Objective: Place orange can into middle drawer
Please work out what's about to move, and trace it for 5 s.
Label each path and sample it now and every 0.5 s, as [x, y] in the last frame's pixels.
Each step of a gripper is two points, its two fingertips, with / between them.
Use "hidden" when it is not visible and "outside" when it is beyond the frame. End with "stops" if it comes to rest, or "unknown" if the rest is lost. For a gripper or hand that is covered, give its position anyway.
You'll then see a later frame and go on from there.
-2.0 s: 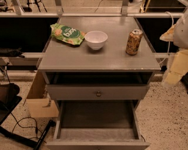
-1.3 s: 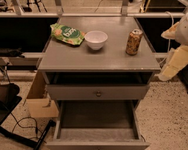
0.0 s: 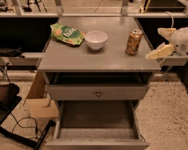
orange can: [134, 42] [134, 42] [134, 42] [134, 42] [133, 42] [131, 42] [132, 42] [142, 30] [157, 22] [168, 33] [173, 56]
robot gripper: [147, 57]/[159, 30] [142, 54]/[155, 30] [140, 54]/[153, 31] [128, 50]/[140, 29] [124, 46]/[133, 30] [124, 42]/[130, 33] [125, 42]/[130, 33] [134, 31]/[139, 20] [148, 23]/[154, 9] [158, 36]/[165, 22] [163, 59]/[170, 45]

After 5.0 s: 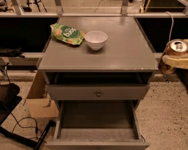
orange can: [173, 56] [168, 61] [155, 76] [136, 98] [124, 107] [116, 109] [107, 111] [97, 115] [92, 117] [90, 118] [91, 119]
robot gripper: [163, 59]/[170, 45] [159, 64]/[166, 50] [147, 78]/[153, 65] [129, 100]/[134, 89] [118, 110]/[122, 98] [109, 112]/[113, 101] [101, 115]/[104, 104] [92, 117]/[95, 108] [86, 120]/[89, 110] [85, 122]/[88, 110] [85, 125]/[89, 107]

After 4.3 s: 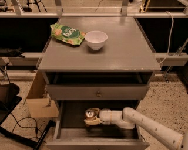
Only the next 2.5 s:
orange can: [90, 118] [91, 119] [92, 120] stops
robot gripper: [84, 121]/[87, 111] [85, 124]/[89, 108] [86, 127]/[90, 105] [86, 129]/[91, 103] [86, 129]/[90, 103] [90, 135]/[91, 105]

